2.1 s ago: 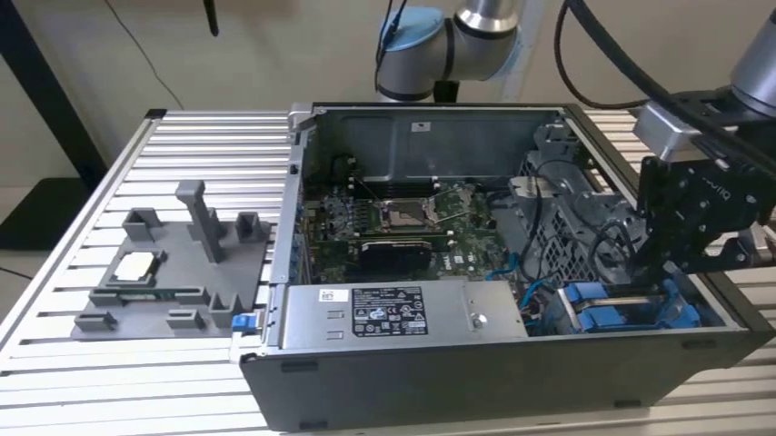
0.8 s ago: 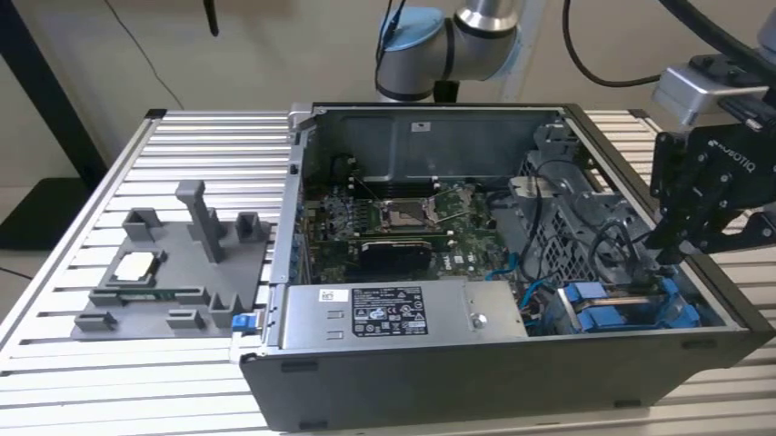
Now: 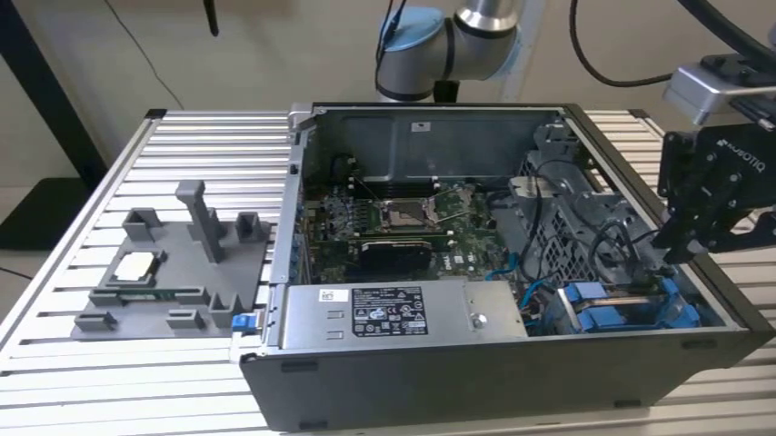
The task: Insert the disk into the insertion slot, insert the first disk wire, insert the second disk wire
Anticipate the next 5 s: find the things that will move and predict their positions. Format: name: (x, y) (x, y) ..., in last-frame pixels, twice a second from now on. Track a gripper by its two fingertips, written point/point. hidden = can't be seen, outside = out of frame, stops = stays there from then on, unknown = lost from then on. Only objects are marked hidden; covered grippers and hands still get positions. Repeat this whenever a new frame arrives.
gripper: (664, 246)/(676, 260) (673, 244)/(685, 258) (679, 241)/(690, 254) (681, 237)/(693, 250) stops

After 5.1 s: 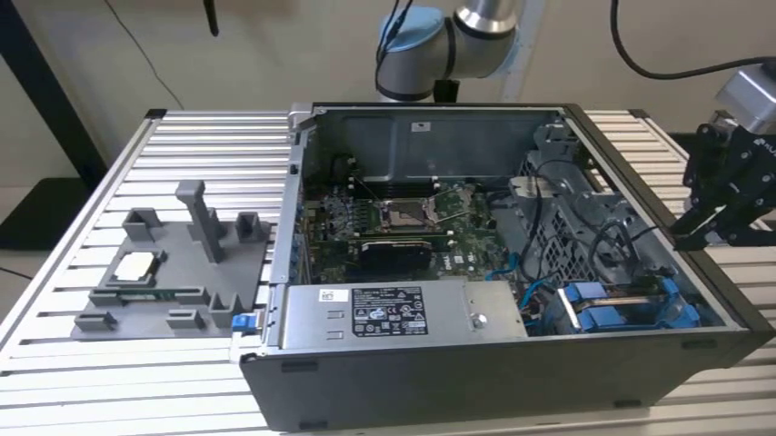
black disk cable: (624, 237) (621, 234) (620, 233) (620, 233) (620, 233) (619, 232) (617, 231) (615, 229) (614, 228) stops
gripper: (681, 232)/(691, 247) (677, 227)/(686, 241) (680, 231)/(684, 237) (680, 231)/(683, 237) (680, 231)/(683, 237) (680, 230)/(683, 235) (679, 228)/(683, 233) (678, 225)/(681, 231) (676, 224)/(680, 229) (674, 223)/(677, 228) (670, 223)/(673, 228)

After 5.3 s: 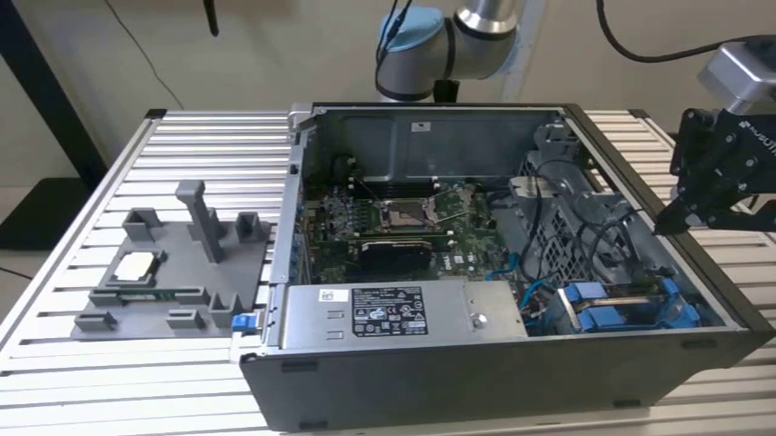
black disk cable: (607, 225) (604, 225) (600, 224) (596, 224) (592, 223) (589, 223) (589, 223) (588, 224) (586, 225) stops
gripper: (667, 223)/(670, 228) (661, 224)/(664, 230) (651, 225)/(654, 231) (639, 227)/(643, 232) (630, 227)/(633, 233) (630, 227)/(633, 232) (630, 227)/(633, 232) (629, 228)/(633, 233) (623, 231)/(626, 236) (618, 234)/(621, 240) (620, 238)/(623, 243)

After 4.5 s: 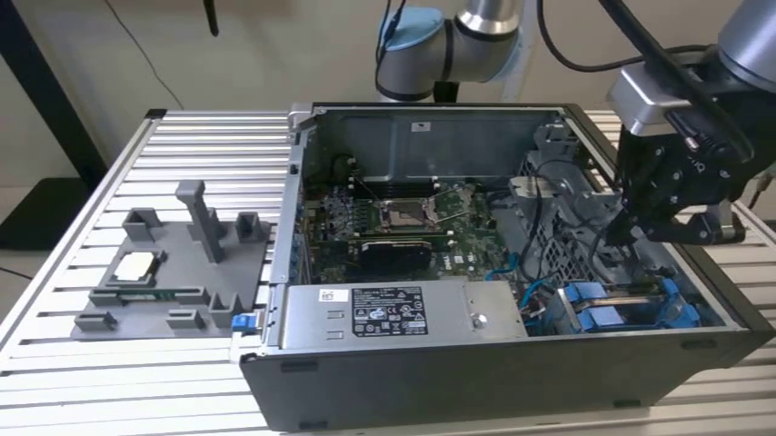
gripper: (618, 234)/(621, 240) (620, 238)/(623, 243) (621, 244)/(624, 250) (621, 245)/(624, 250) (620, 246)/(623, 252) (618, 249)/(622, 254) stops

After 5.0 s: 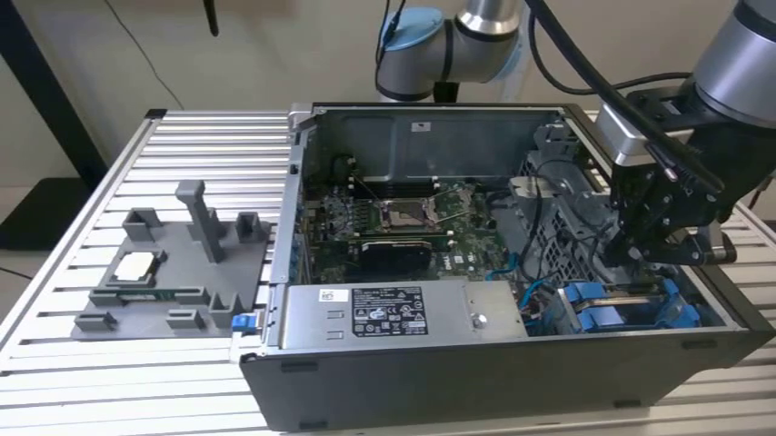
gripper: (618, 255)/(621, 260) (618, 257)/(622, 262) (618, 257)/(622, 262) (618, 257)/(622, 263) (619, 259)/(623, 264) (627, 260)/(630, 265) (629, 264)/(633, 270) (630, 267)/(634, 272) stops

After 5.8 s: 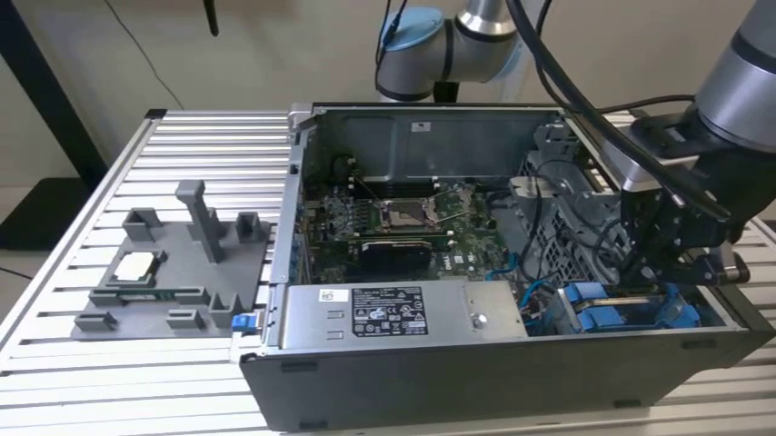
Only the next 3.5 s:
gripper: (631, 274)/(635, 279) (629, 276)/(633, 281) (629, 277)/(632, 282) (629, 277)/(633, 282) (628, 279)/(632, 285) (628, 272)/(636, 284) (634, 263)/(643, 275) (638, 257)/(647, 269)

